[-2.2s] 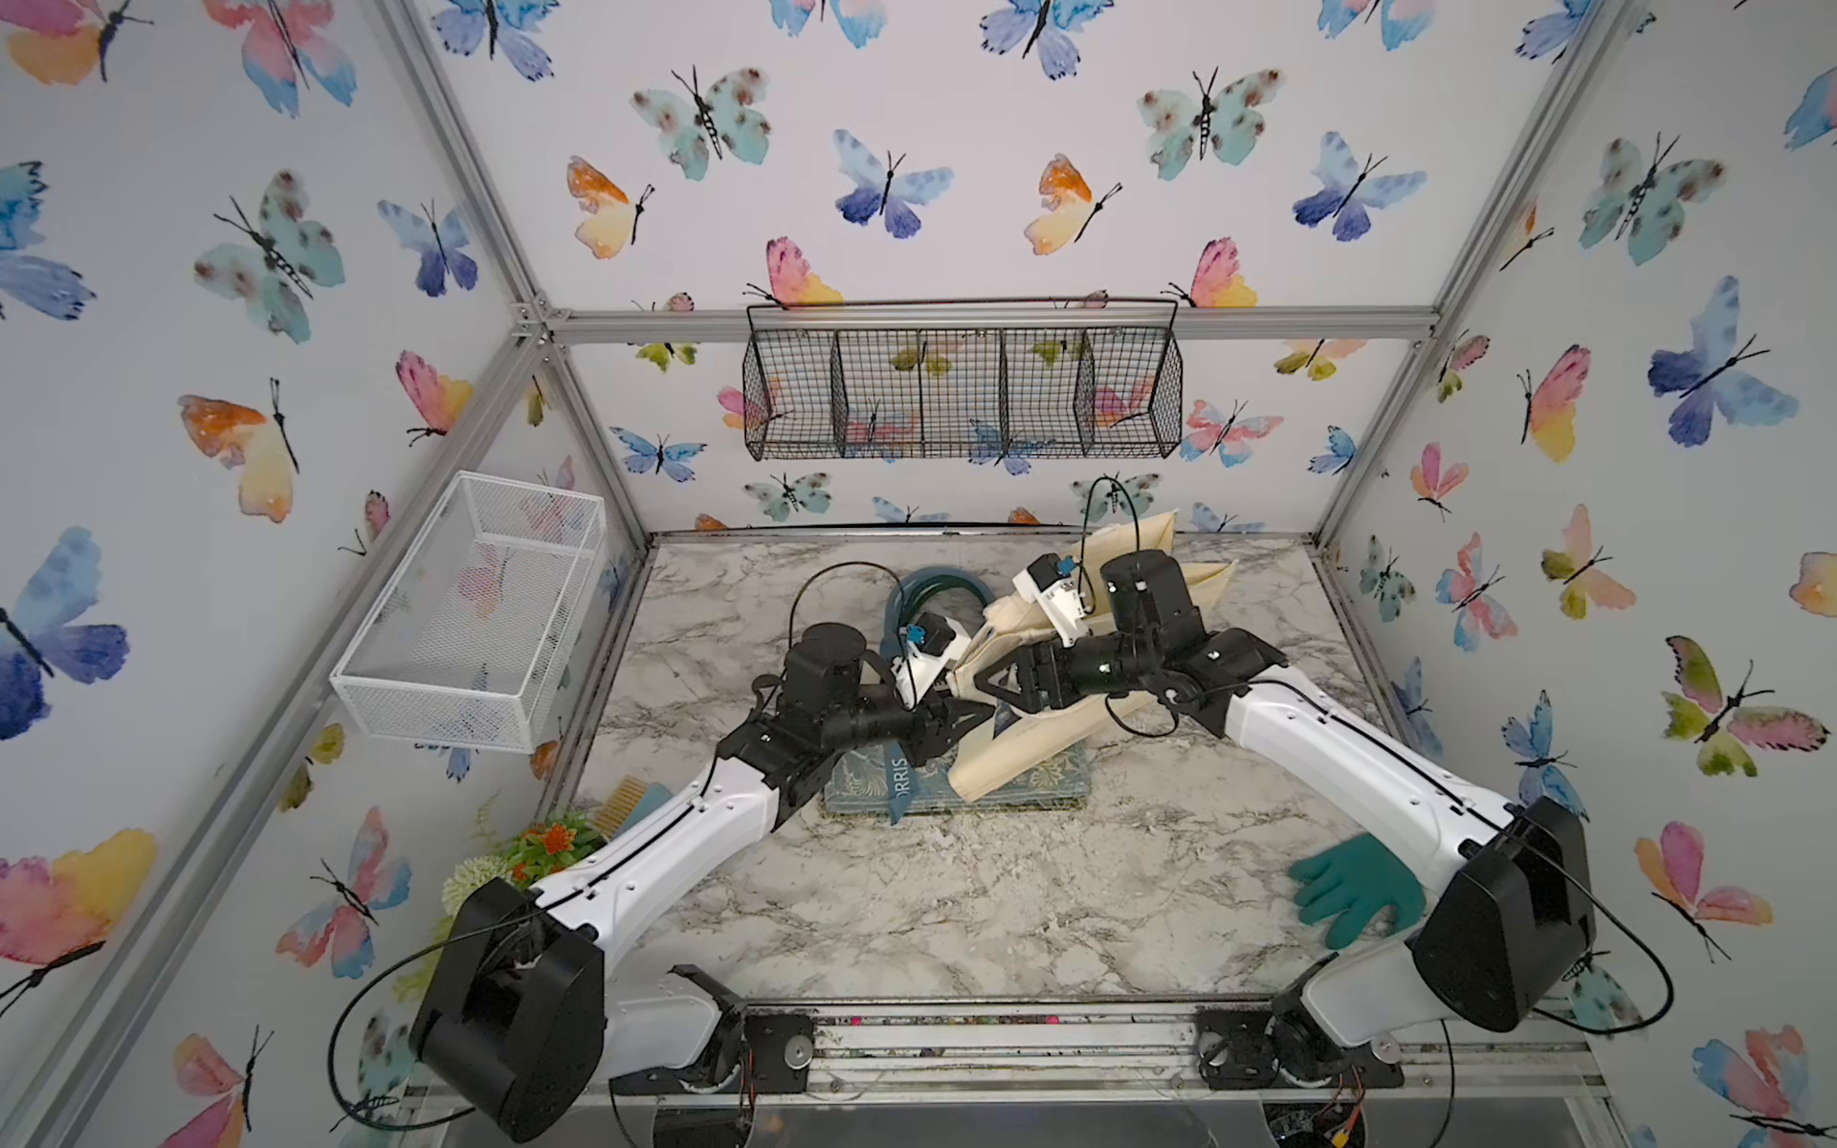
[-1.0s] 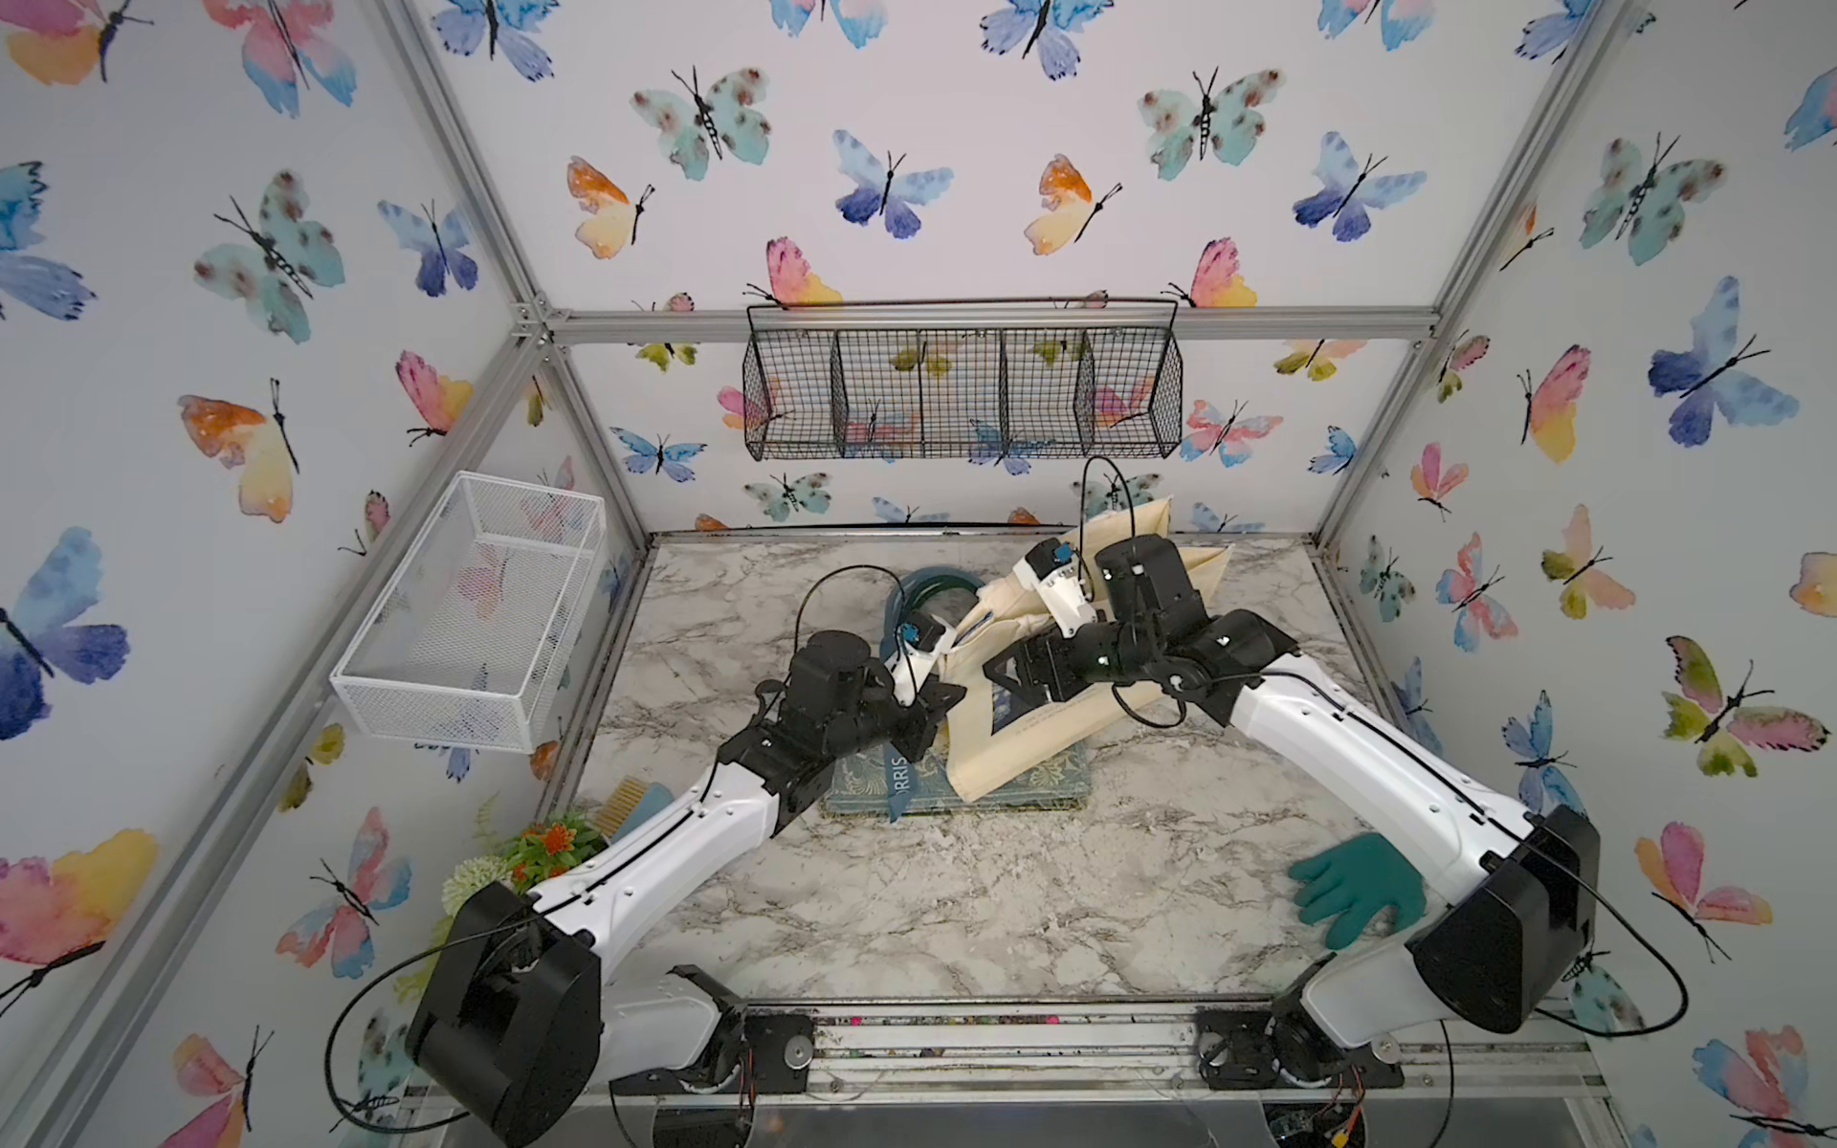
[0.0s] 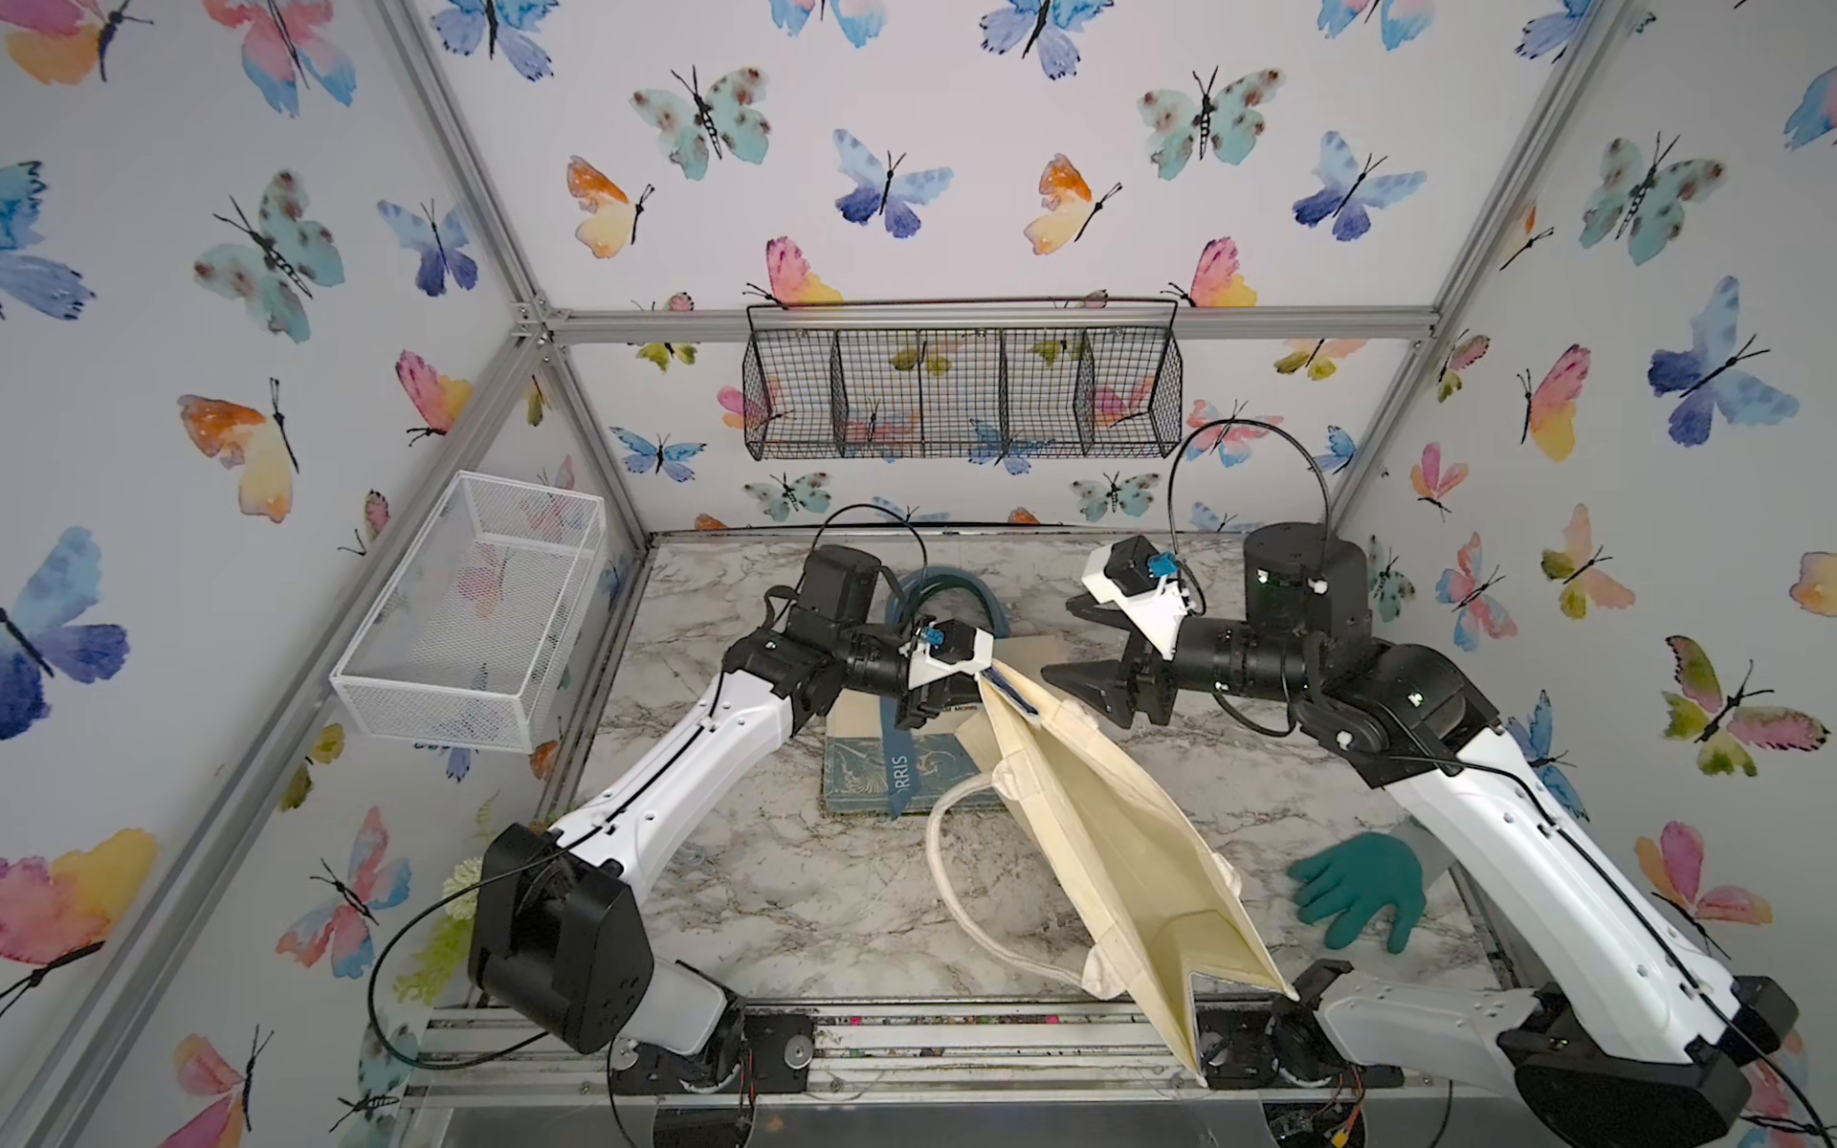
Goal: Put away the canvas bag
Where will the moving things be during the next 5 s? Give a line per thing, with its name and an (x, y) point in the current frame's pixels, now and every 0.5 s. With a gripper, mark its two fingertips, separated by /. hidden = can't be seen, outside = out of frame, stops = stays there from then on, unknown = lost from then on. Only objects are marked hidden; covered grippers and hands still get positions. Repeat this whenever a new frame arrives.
cream canvas bag with Starry Night print: (1111, 850) (1125, 826) (1131, 806) (1137, 812) (1142, 812) (1145, 815) (1160, 824) (1176, 803) (1173, 778) (1121, 823) (1115, 821)
robot's left gripper: (1006, 686)/(1005, 692) (1010, 671)/(1010, 677) (1017, 656)/(1017, 660) (1017, 658)/(1018, 662) (1017, 668)/(1018, 673) (1025, 681)/(1024, 701) (1033, 707)/(1031, 718) (1031, 733)/(1028, 751) (1028, 727)/(1027, 747) (1037, 685)/(1038, 715) (1040, 704)/(1040, 708)
robot's right gripper: (1046, 672)/(1073, 610) (1018, 686)/(1034, 639) (1005, 688)/(1032, 645) (1006, 673)/(1036, 640) (1026, 662)/(1029, 659) (1058, 652)/(1060, 649) (1076, 643)/(1078, 641) (1107, 620)/(1110, 618) (1105, 609)/(1107, 606) (1063, 692)/(1063, 689) (1064, 666)/(1065, 664)

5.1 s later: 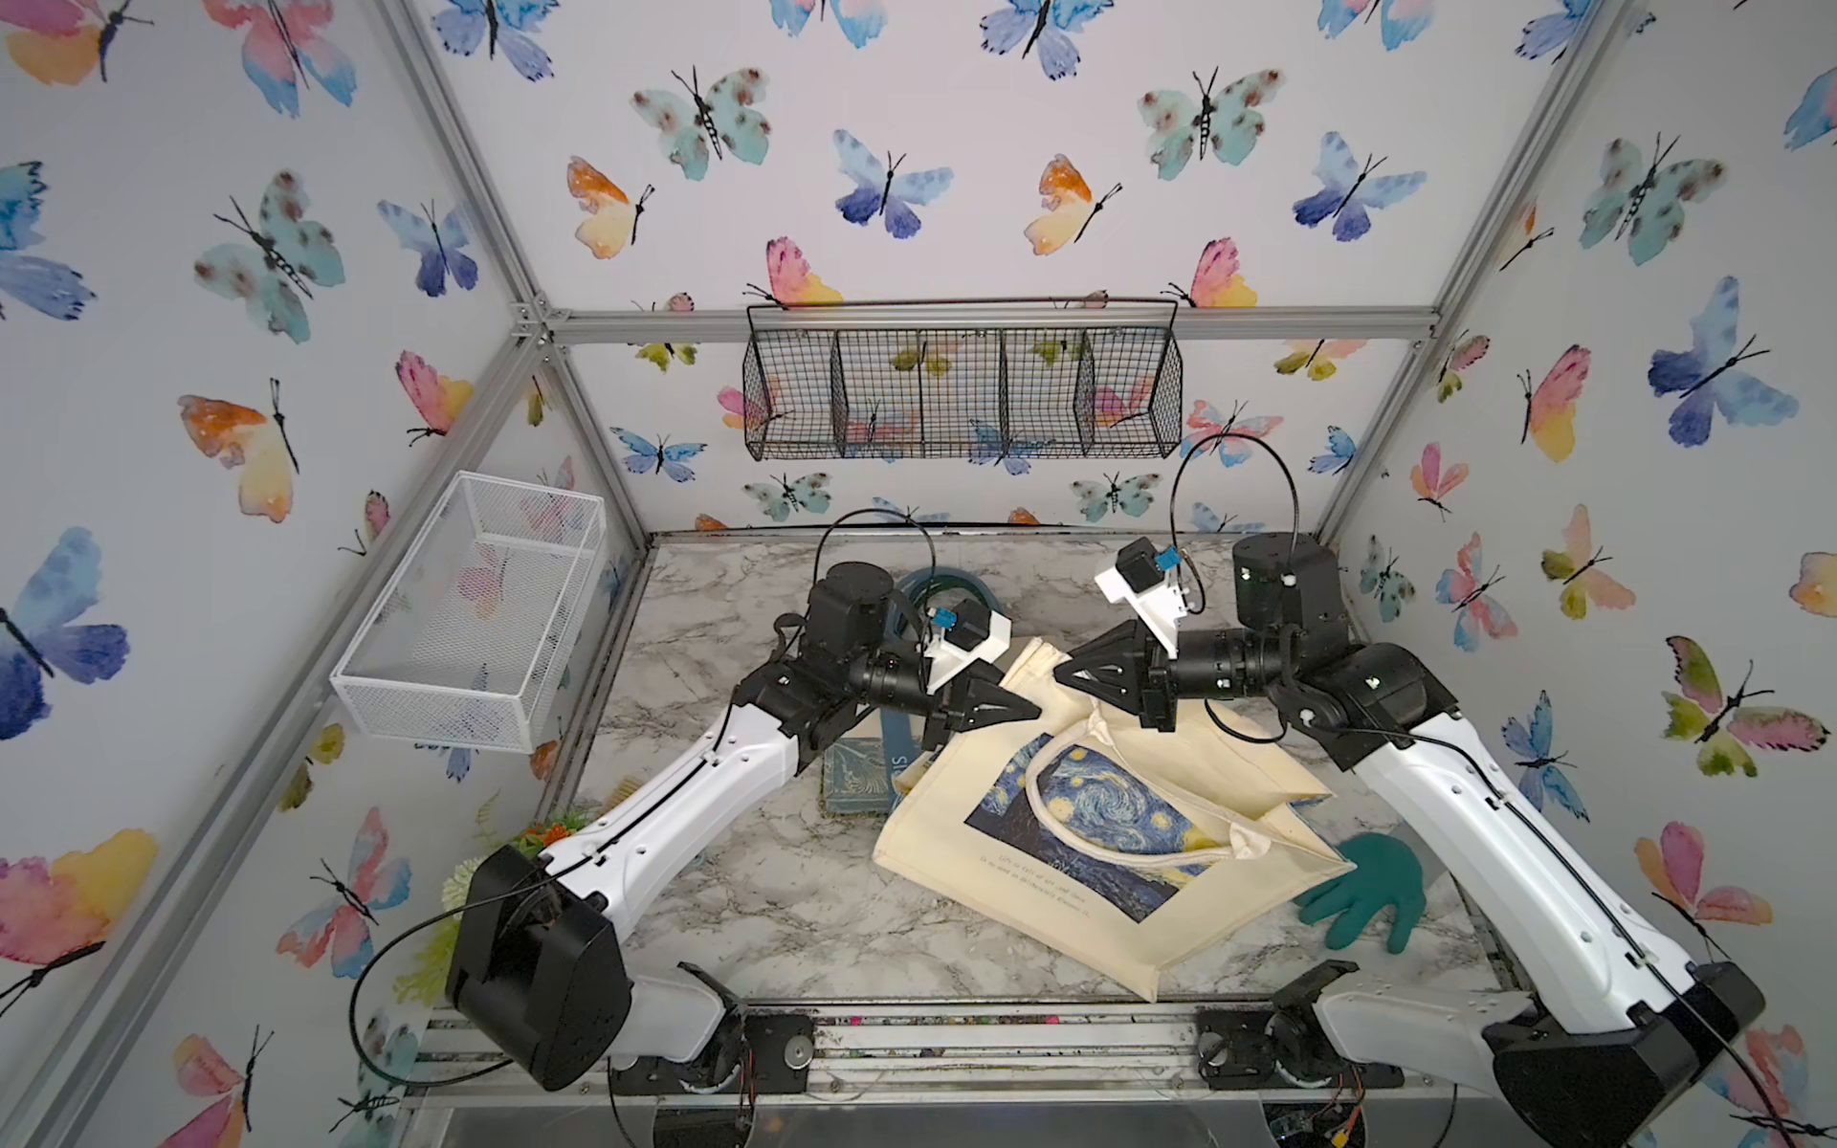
cream canvas bag with Starry Night print: (1114, 821) (1108, 832) (1111, 827) (1133, 801) (1167, 767) (1181, 738) (1185, 712) (1191, 692) (1160, 706) (1134, 742) (1110, 777)
robot's left gripper: (1039, 704)/(1039, 708) (1035, 720)/(1034, 725) (1036, 718)/(1033, 740) (1040, 699)/(1038, 731) (1039, 705)/(1040, 712) (1039, 719)/(1041, 725) (1029, 735)/(1032, 742) (1025, 743)/(1028, 749) (1015, 746)/(1023, 764) (1037, 655)/(1045, 678) (1056, 662)/(1055, 666)
robot's right gripper: (1062, 668)/(1063, 664) (1026, 722)/(1026, 700) (1028, 689)/(1030, 685) (1079, 612)/(1082, 608) (1110, 587)/(1115, 584) (1110, 574)/(1115, 570) (1109, 546)/(1114, 542) (1109, 525)/(1115, 521) (1080, 552)/(1085, 549) (1050, 633)/(1052, 629) (1038, 645)/(1041, 641)

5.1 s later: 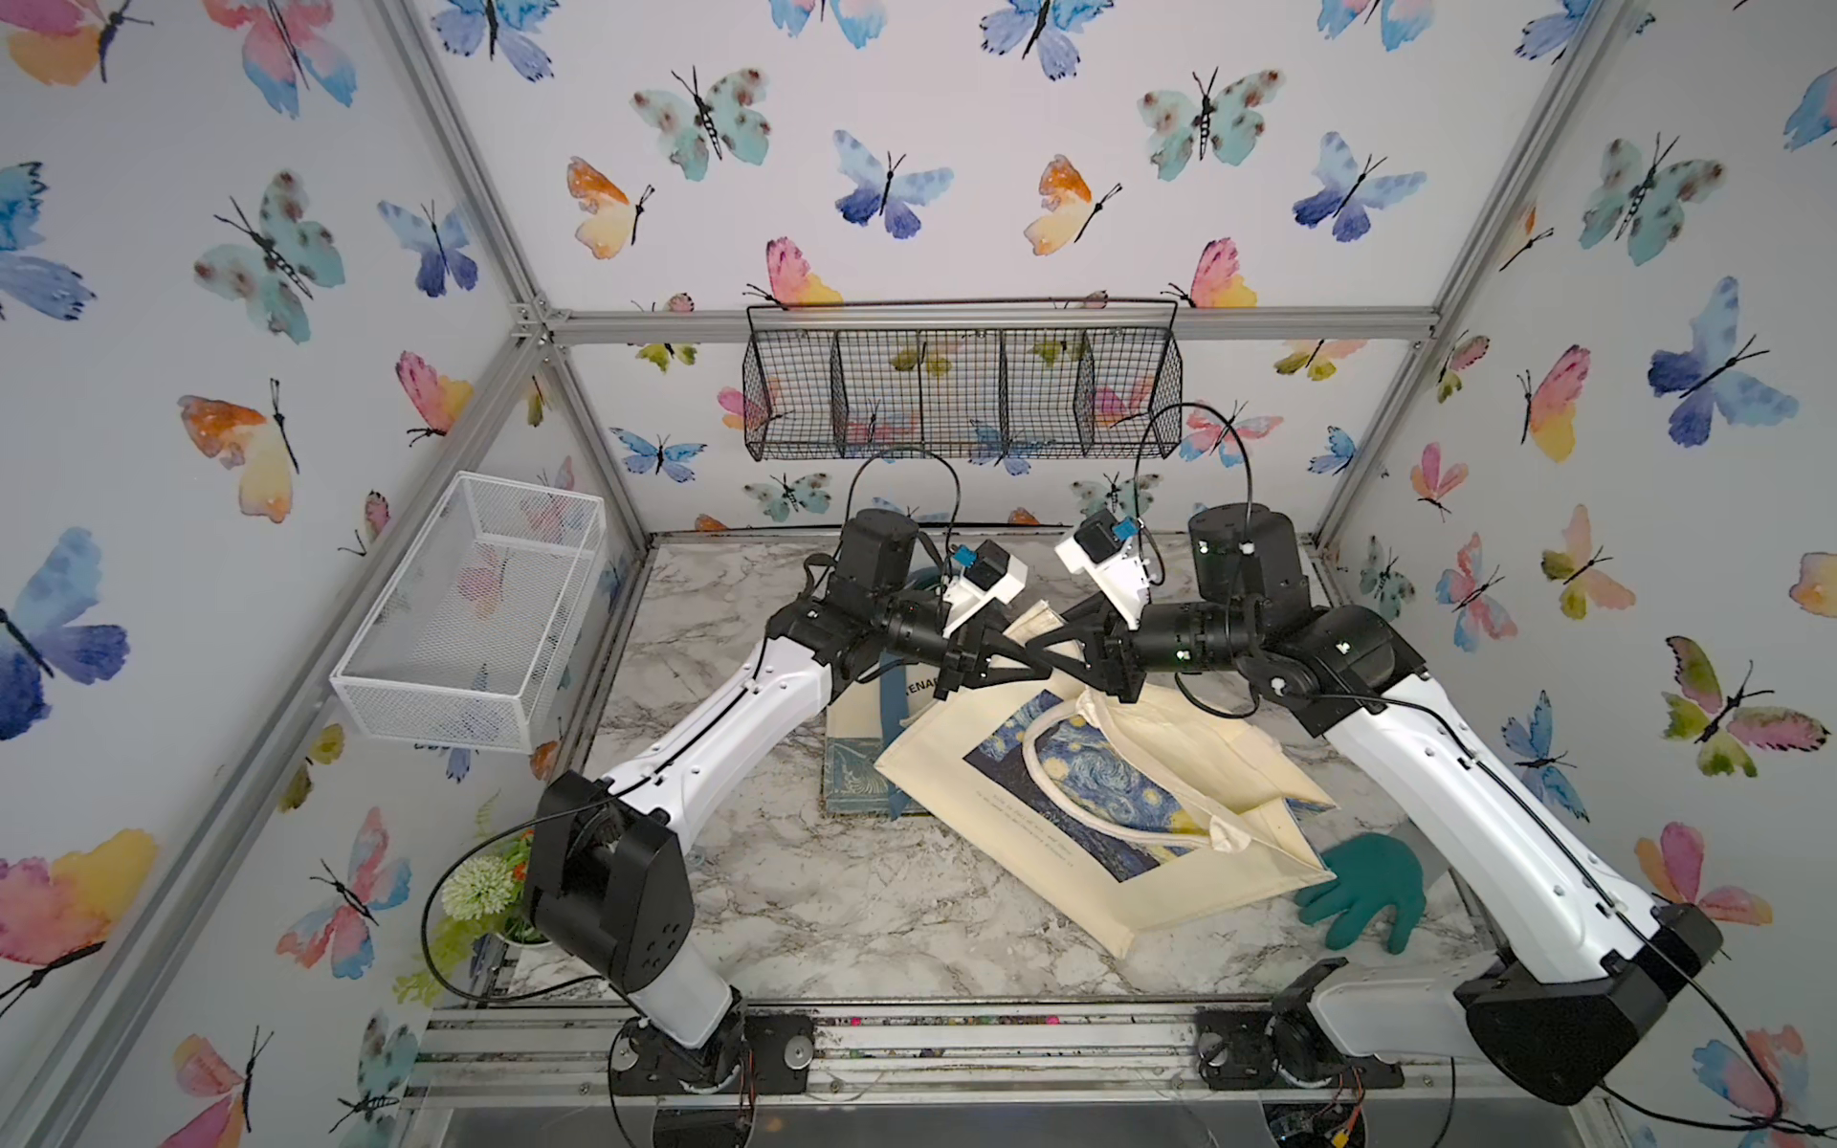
cream canvas bag with Starry Night print: (1105, 784) (1062, 730) (1008, 672) (990, 650) (989, 644) (989, 645) (991, 652) (995, 659) (1004, 642) (1059, 638) (1096, 637)
robot's left gripper: (1046, 658)/(1046, 662) (997, 610)/(996, 614) (959, 572)/(958, 575) (931, 546)/(930, 550) (931, 546)/(930, 550) (930, 544)/(929, 548) (929, 544)/(928, 547) (928, 543)/(928, 547) (864, 452)/(890, 467) (739, 444)/(779, 446) (897, 487)/(937, 519)
robot's right gripper: (1031, 649)/(1037, 638) (1026, 669)/(1052, 626) (1077, 702)/(1121, 654) (1087, 736)/(1130, 682) (1105, 776)/(1150, 713) (1111, 766)/(1166, 709) (1134, 721)/(1148, 708) (1144, 700)/(1148, 696) (1123, 681)/(1127, 678) (1125, 640)/(1130, 639) (1137, 616)/(1141, 619)

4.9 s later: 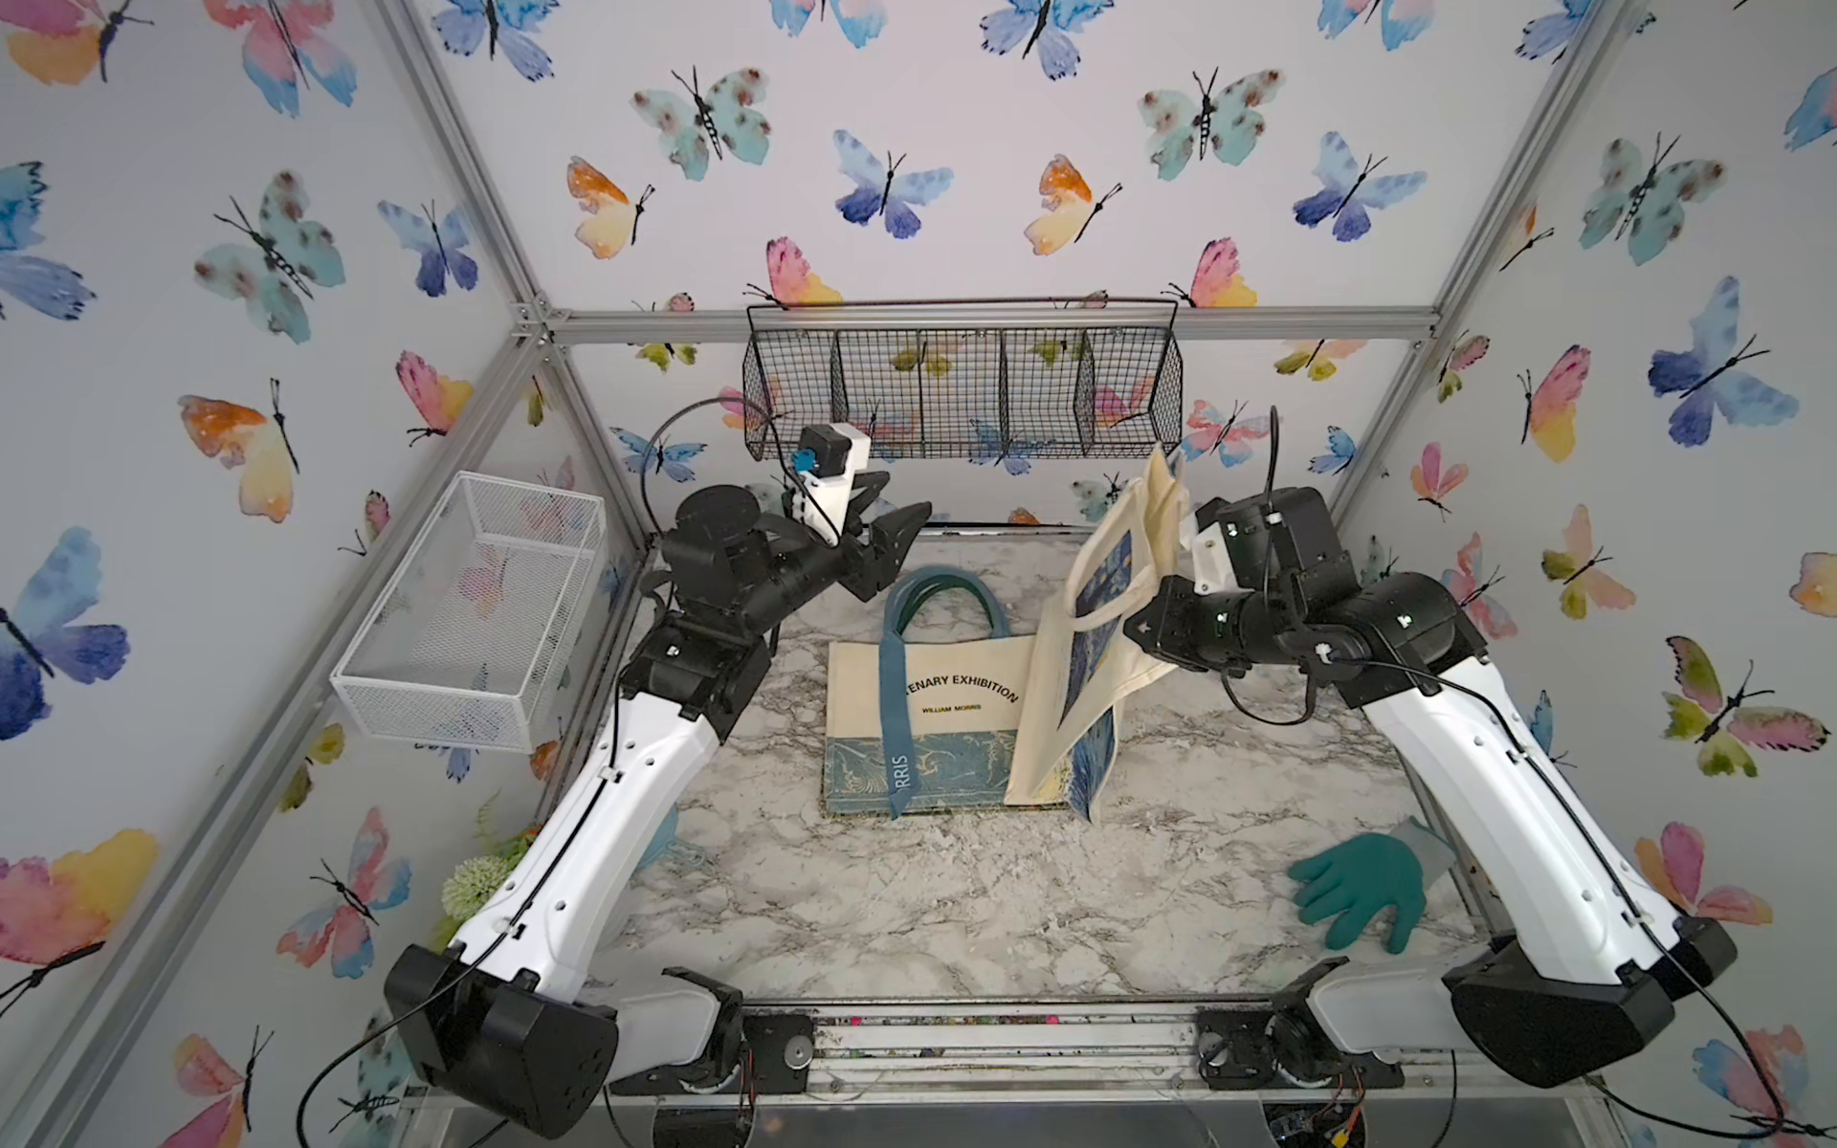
cream canvas bag with Starry Night print: (1102, 634) (1071, 649) (1068, 637) (1071, 631) (1067, 643) (1065, 641) (1067, 633) (1061, 634) (1055, 637) (1053, 635) (1061, 616)
robot's left gripper: (877, 474)/(919, 502) (1005, 570)/(1037, 633) (1049, 610)/(1079, 671) (1046, 631)/(1050, 635) (1037, 637)/(1040, 641) (1020, 617)/(1055, 658) (1037, 598)/(1069, 631) (1042, 617)/(1045, 620) (1038, 616)/(1041, 619) (1010, 594)/(1036, 622) (1017, 585)/(1055, 625)
robot's right gripper: (1134, 623)/(1139, 625) (1112, 595)/(1115, 600) (1098, 579)/(1101, 584) (1101, 569)/(1105, 576) (1086, 568)/(1098, 591) (1084, 584)/(1086, 588) (1079, 555)/(1080, 559) (1074, 529)/(1082, 562) (1063, 555)/(1071, 587) (1074, 578)/(1075, 581) (1074, 542)/(1074, 546)

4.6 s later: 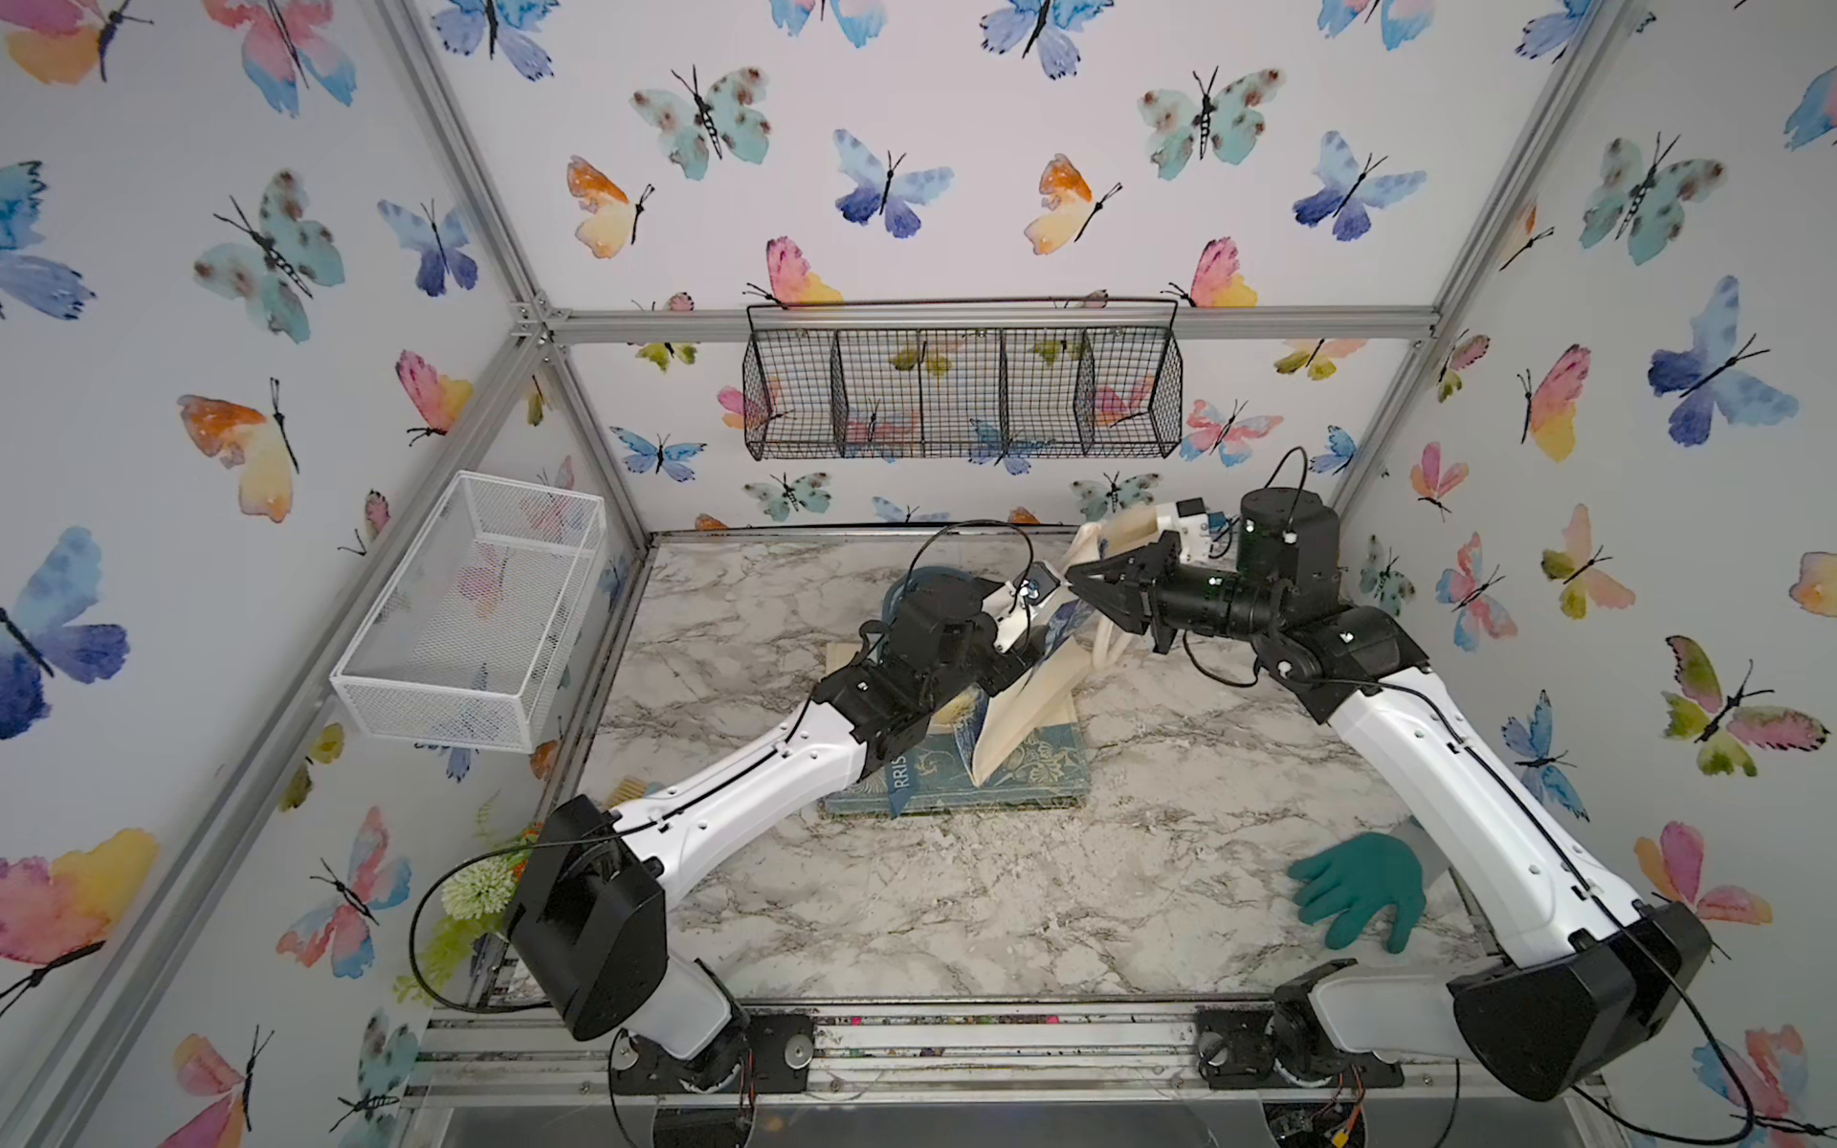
cream canvas bag with Starry Night print: (1053, 634) (1062, 612) (1072, 588) (1084, 573) (1101, 583) (1149, 658) (1158, 707) (1083, 657) (1036, 622) (1006, 621) (986, 639)
robot's left gripper: (1004, 587)/(1040, 626) (1025, 592)/(1049, 617) (1029, 621)/(1034, 627) (1021, 640)/(1035, 653) (1027, 660)/(1033, 665) (1056, 723)/(1059, 728) (1046, 666)/(1048, 670) (971, 589)/(973, 591) (935, 563)/(938, 564) (917, 597)/(921, 598) (894, 634)/(899, 635)
robot's right gripper: (1074, 575)/(1075, 578) (1075, 533)/(1076, 537) (1093, 491)/(1093, 496) (1096, 472)/(1096, 476) (1099, 466)/(1099, 470) (1091, 516)/(1092, 519) (1032, 571)/(1034, 574) (987, 497)/(989, 500) (957, 475)/(958, 477) (945, 477)/(946, 479) (941, 497)/(942, 499)

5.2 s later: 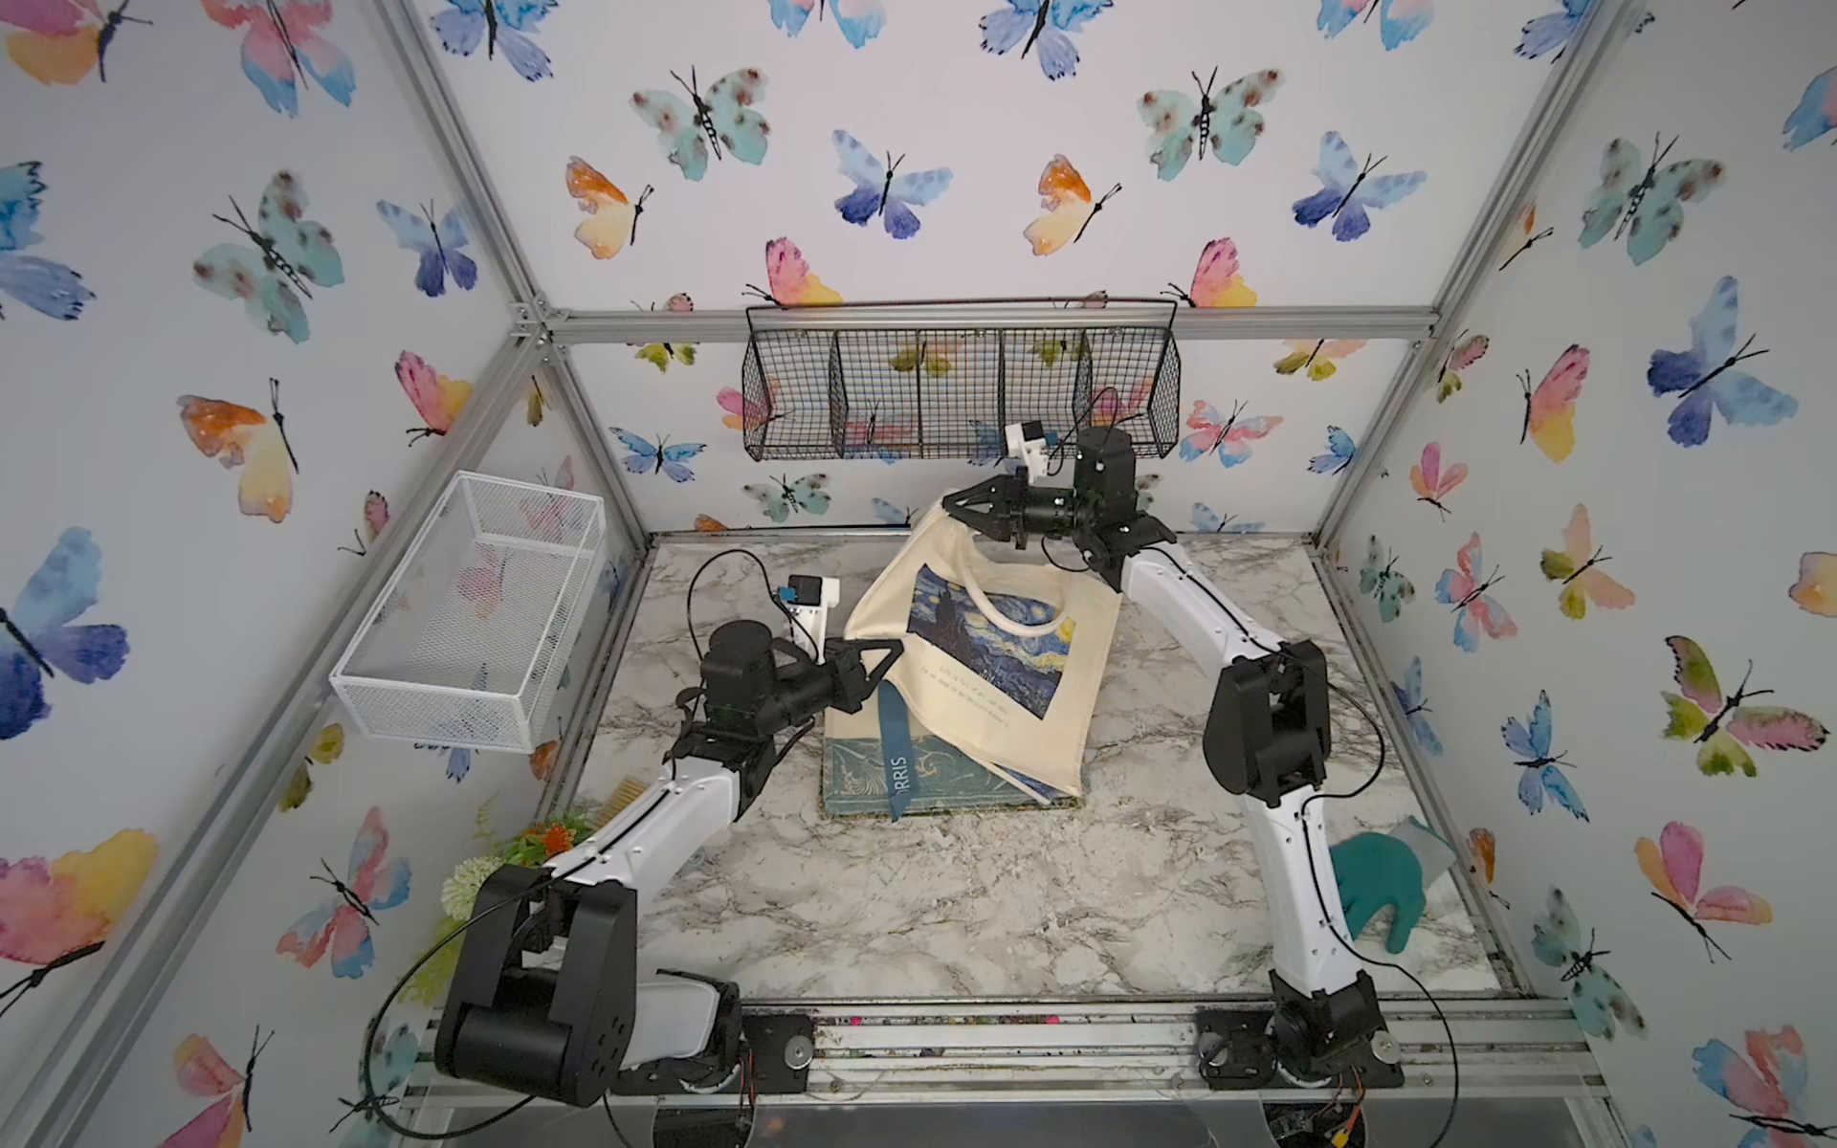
cream canvas bag with Starry Night print: (984, 643) (973, 669) (970, 676) (967, 683) (964, 689) (962, 689) (958, 680) (954, 671) (954, 676) (956, 687) (956, 692)
robot's left gripper: (890, 643)/(893, 643) (874, 697)/(878, 697) (874, 712)/(879, 712) (854, 740)/(859, 738) (851, 760)/(856, 758) (851, 761)/(857, 759) (849, 760)/(855, 758) (851, 754)/(856, 752) (855, 764)/(860, 761) (860, 782)/(864, 780) (860, 786)/(865, 784)
robot's right gripper: (940, 506)/(941, 508) (935, 479)/(942, 486) (941, 588)/(954, 598) (1094, 728)/(1115, 743) (1081, 736)/(1100, 751) (1081, 719)/(1094, 731) (1080, 701)/(1085, 707) (1073, 661)/(1075, 663) (1079, 673)/(1080, 674) (1080, 686)/(1081, 687) (1081, 697)/(1082, 698)

